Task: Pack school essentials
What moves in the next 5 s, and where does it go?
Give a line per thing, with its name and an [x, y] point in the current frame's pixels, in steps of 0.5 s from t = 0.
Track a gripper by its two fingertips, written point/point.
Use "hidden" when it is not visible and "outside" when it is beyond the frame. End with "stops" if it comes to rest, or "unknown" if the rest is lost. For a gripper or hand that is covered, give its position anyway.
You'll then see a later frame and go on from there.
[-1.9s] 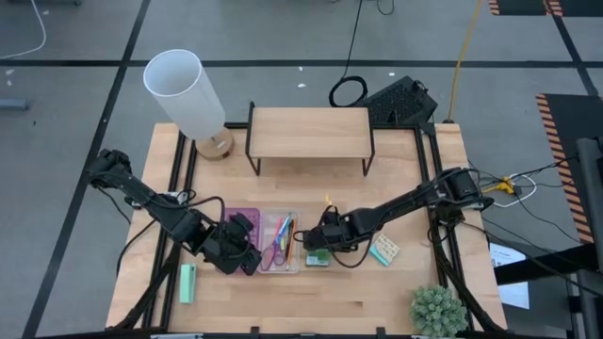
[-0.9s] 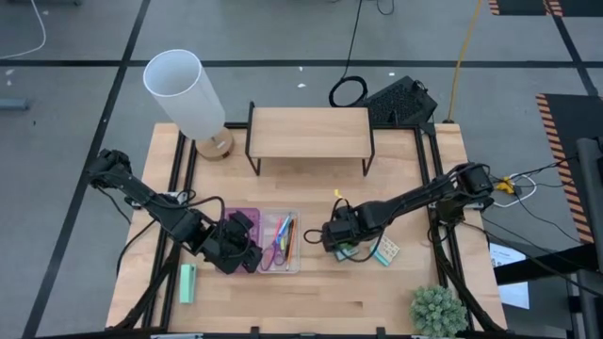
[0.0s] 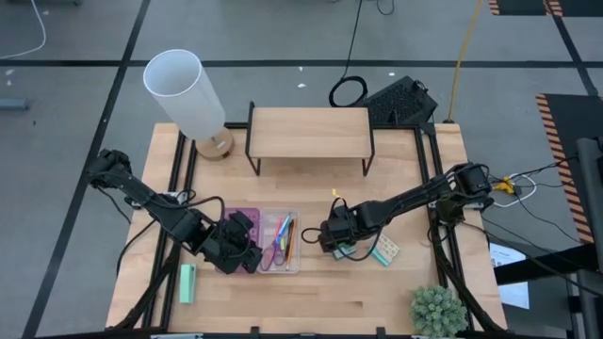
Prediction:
blue and green crayon box: [338, 243] [338, 242] [338, 241] [320, 240] [300, 232] [284, 217] [285, 227] [281, 231] stops
robot's left gripper: [255, 243]/[262, 250] [255, 245]/[261, 251] [255, 244]/[262, 250] [256, 242]/[262, 248] [257, 239]/[264, 245] [255, 238]/[262, 244] [246, 231]/[252, 236] stops
robot's right gripper: [329, 245]/[351, 237] [329, 248]/[350, 240] [333, 248]/[348, 240] [317, 246]/[331, 239] [291, 237]/[303, 236] [280, 214]/[290, 218] [278, 234]/[291, 235] [277, 229]/[293, 231] [276, 227]/[292, 230] [300, 229]/[316, 224] [363, 229]/[382, 217]

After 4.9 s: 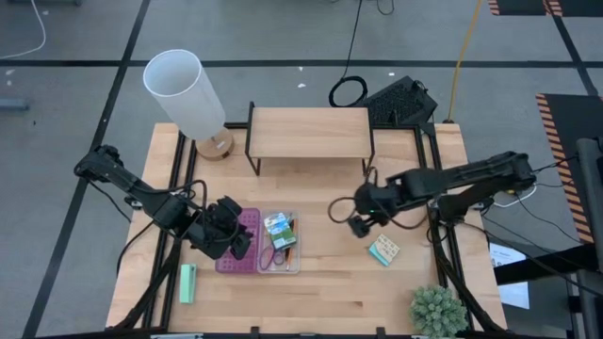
teal patterned sticky note pack: [383, 250] [383, 250] [383, 250] [383, 250] [381, 253] [375, 253] [367, 252] [356, 250] stops
robot's left gripper: [247, 228]/[253, 235] [251, 232]/[257, 237] [259, 236]/[265, 242] [291, 239]/[296, 245] [334, 250]/[338, 258] [344, 245]/[349, 253] [344, 241]/[349, 249] [342, 238]/[348, 247] [341, 238]/[347, 245] [341, 238]/[348, 248] [344, 234]/[355, 246]
robot's right gripper: [353, 231]/[371, 220] [382, 239]/[398, 228] [381, 248]/[397, 240] [380, 251]/[393, 244] [378, 253]/[389, 247] [381, 248]/[385, 245] [379, 247]/[379, 247] [363, 246]/[363, 246] stops

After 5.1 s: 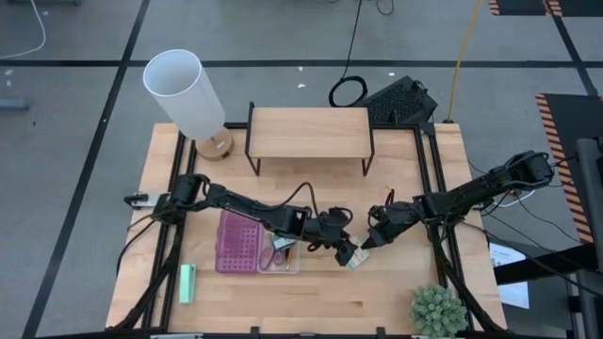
robot's left gripper: [349, 237]/[357, 248] [347, 246]/[349, 249] [335, 238]/[345, 243] [334, 245]/[345, 249] [333, 250]/[344, 254] [334, 250]/[344, 254] [337, 251]/[344, 253] [336, 251]/[345, 253] [336, 254]/[347, 257] [341, 254]/[345, 255] [347, 258]/[348, 258]
robot's right gripper: [361, 248]/[363, 247] [370, 253]/[374, 252] [373, 255]/[376, 253] [375, 255]/[379, 253] [375, 255]/[379, 253] [372, 254]/[375, 254] [368, 252]/[368, 252] stops

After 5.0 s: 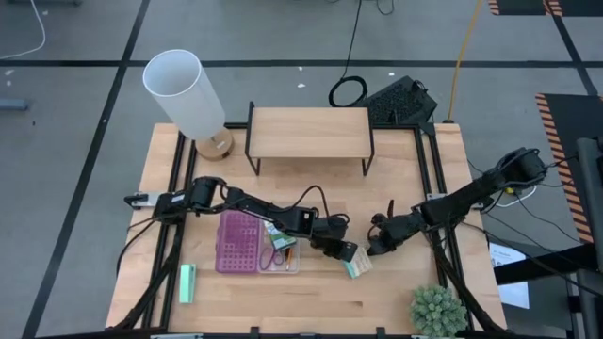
teal patterned sticky note pack: [356, 262] [360, 258] [365, 255] [361, 223] [359, 219] [358, 218] [359, 221] [370, 221] [380, 216] [374, 210] [370, 213]
robot's left gripper: [347, 258]/[348, 258] [358, 263]/[358, 263] [353, 249]/[353, 249] [349, 216]/[350, 216] [346, 214]/[346, 214] [346, 214]/[346, 214] [342, 212]/[347, 211] [331, 205]/[338, 206] [355, 205]/[356, 205] [361, 206]/[361, 204] [361, 211]/[360, 207]
robot's right gripper: [366, 254]/[367, 253] [375, 256]/[376, 256] [385, 228]/[373, 232] [385, 218]/[367, 222] [377, 222]/[365, 225] [370, 225]/[367, 226] [369, 226]/[369, 226] [383, 228]/[382, 228] [392, 223]/[392, 223] [385, 217]/[385, 217] [375, 221]/[374, 221]

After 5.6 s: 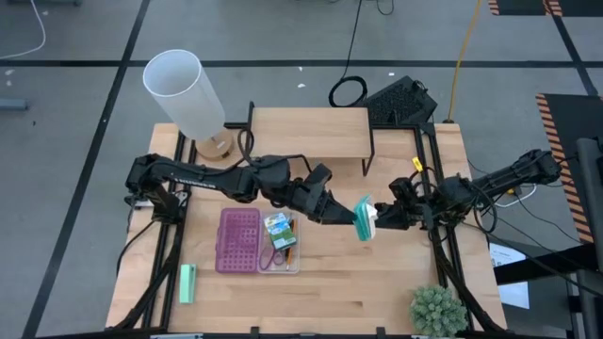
teal patterned sticky note pack: [366, 218] [362, 220] [357, 223] [352, 227] [338, 236] [325, 244] [302, 251] [287, 251] [286, 251] [281, 254] [281, 255]
robot's left gripper: [356, 222]/[357, 219] [344, 222]/[354, 221] [342, 226]/[352, 225] [345, 225]/[349, 225] [344, 226]/[345, 226] [339, 233]/[340, 233] [295, 247]/[295, 248] [272, 240]/[273, 241] [277, 247]/[277, 248] [273, 248]/[273, 249] [269, 245]/[274, 250]
robot's right gripper: [371, 223]/[370, 223] [364, 230]/[363, 230] [364, 230]/[364, 230] [364, 230]/[364, 230] [364, 230]/[364, 230] [369, 240]/[363, 238] [376, 255]/[371, 252] [372, 250]/[368, 248] [367, 242]/[365, 241] stops

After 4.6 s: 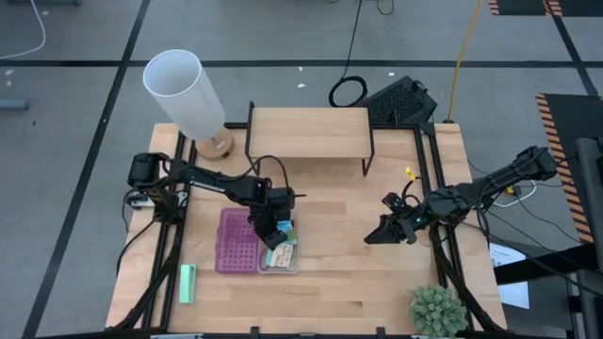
robot's left gripper: [271, 249]/[272, 250] [269, 243]/[275, 250] [272, 233]/[279, 240] [268, 213]/[268, 214] [236, 224]/[236, 224] [226, 230]/[231, 231] [217, 227]/[231, 227] [210, 221]/[224, 220] [215, 223]/[228, 223] [224, 221]/[227, 221] [225, 219]/[226, 219]
robot's right gripper: [366, 241]/[365, 240] [367, 242]/[365, 241] [369, 246]/[367, 245] [368, 240]/[368, 240] [363, 221]/[363, 221] [360, 211]/[360, 211] [359, 210]/[359, 210] [361, 220]/[361, 220] [361, 220]/[361, 220] [361, 219]/[361, 219] [349, 215]/[349, 215]

